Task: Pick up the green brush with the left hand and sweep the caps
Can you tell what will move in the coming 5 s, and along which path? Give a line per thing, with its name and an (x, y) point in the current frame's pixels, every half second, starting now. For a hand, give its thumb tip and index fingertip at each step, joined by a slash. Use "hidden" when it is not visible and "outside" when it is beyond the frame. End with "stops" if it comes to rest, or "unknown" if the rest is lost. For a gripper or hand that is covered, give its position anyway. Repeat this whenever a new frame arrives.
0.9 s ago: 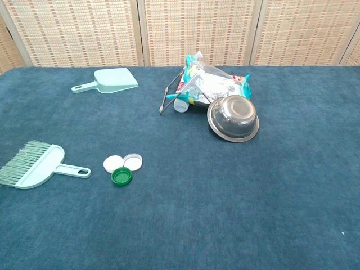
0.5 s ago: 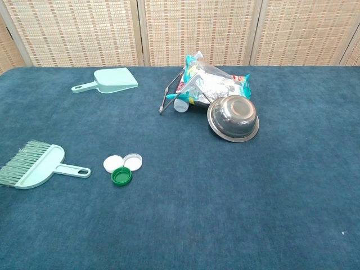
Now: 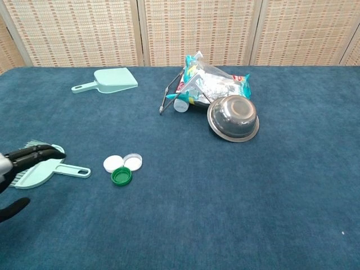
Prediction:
mint green hand brush: (39, 165) (39, 165) (39, 166) (39, 167) (48, 154) (70, 137) (101, 151) (150, 170) (152, 136) (67, 142) (53, 169)
white bottle cap: (114, 164) (114, 164) (114, 164) (114, 164) (114, 164) (114, 164) (120, 166) (152, 178) (178, 185) (183, 187) (183, 187)
translucent bottle cap: (133, 162) (133, 162) (133, 162) (133, 162) (133, 162) (133, 162) (138, 162) (162, 163) (181, 164) (184, 164) (184, 164)
green bottle cap: (121, 176) (121, 176) (121, 176) (121, 176) (121, 176) (121, 176) (125, 179) (143, 194) (169, 202) (174, 204) (174, 204)
five-fingered robot hand: (29, 200)/(66, 156) (62, 181)/(87, 157) (69, 179)/(88, 162) (71, 177)/(81, 167) (76, 156)/(85, 147) (75, 118)/(85, 115) (107, 130)/(116, 127) (165, 150)/(173, 146) (167, 121)/(175, 116) (93, 141)/(101, 134) (80, 174)/(103, 131)

